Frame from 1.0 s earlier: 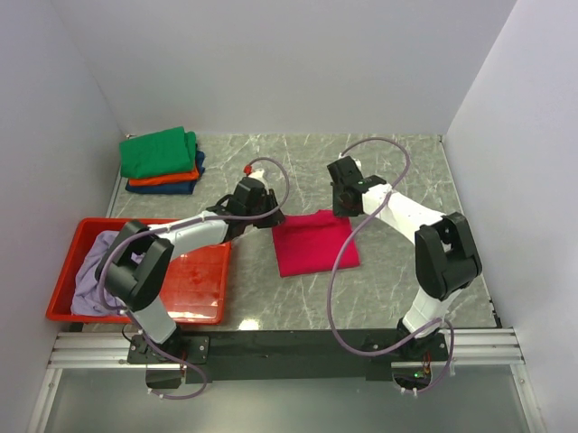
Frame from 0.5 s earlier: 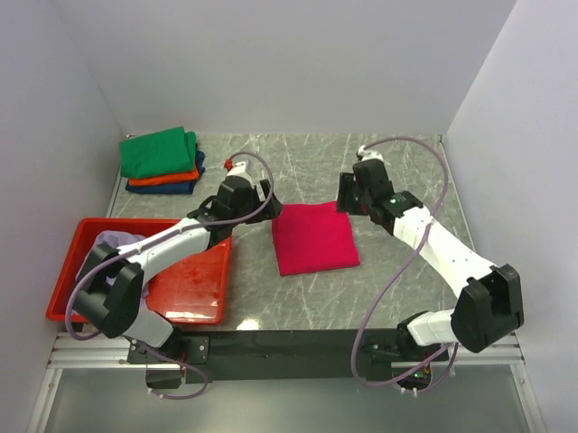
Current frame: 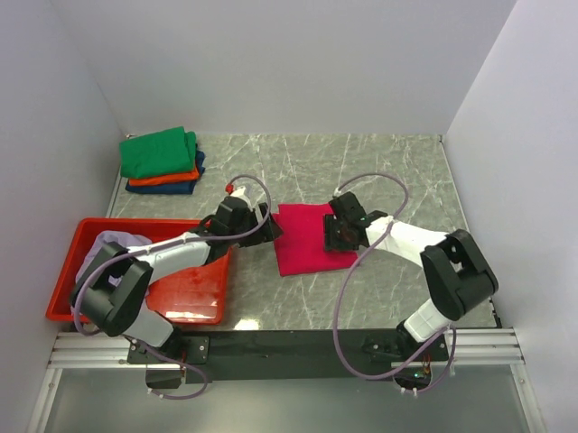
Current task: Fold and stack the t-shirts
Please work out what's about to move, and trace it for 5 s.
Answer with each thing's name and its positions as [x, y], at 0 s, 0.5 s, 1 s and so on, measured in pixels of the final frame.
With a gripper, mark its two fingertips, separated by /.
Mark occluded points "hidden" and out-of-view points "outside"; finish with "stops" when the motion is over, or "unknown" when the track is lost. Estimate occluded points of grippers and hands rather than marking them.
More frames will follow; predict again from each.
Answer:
folded pink t-shirt: [314, 238] [314, 238] [312, 237] [309, 233] [293, 217] [253, 172] [214, 138] [176, 128] [171, 141] [167, 148] [162, 149]
robot's left gripper: [260, 237]/[282, 232] [268, 251]/[287, 246] [290, 249]/[309, 244] [298, 244]/[299, 244] [277, 214]/[278, 214] [243, 166]/[243, 166] [211, 129]/[211, 129] [168, 115]/[168, 114] [151, 119]/[151, 119] [151, 156]/[151, 156] [123, 169]/[146, 158]
robot's right gripper: [326, 248]/[340, 247] [323, 247]/[338, 247] [321, 247]/[335, 247] [318, 248]/[332, 247] [321, 253]/[335, 252] [321, 254]/[336, 252] [318, 259]/[332, 257] [314, 261]/[329, 259] stops

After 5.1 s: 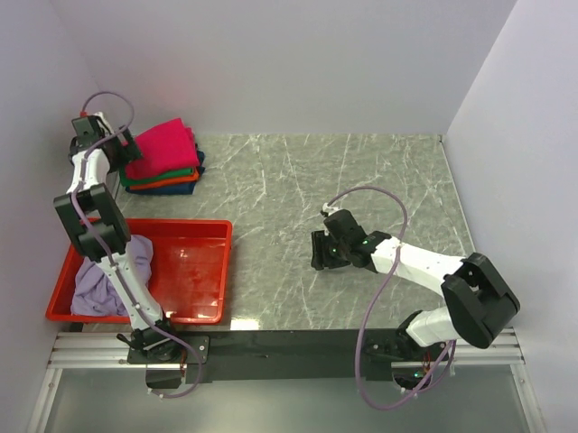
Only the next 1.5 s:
robot's left gripper: [117, 168]/[141, 156] [120, 154]/[149, 137] [212, 204]/[244, 198] [230, 217]/[261, 215]
robot's right gripper: [312, 264]/[327, 262] [311, 258]/[329, 254] [324, 241]/[346, 238] [331, 229]/[355, 227]

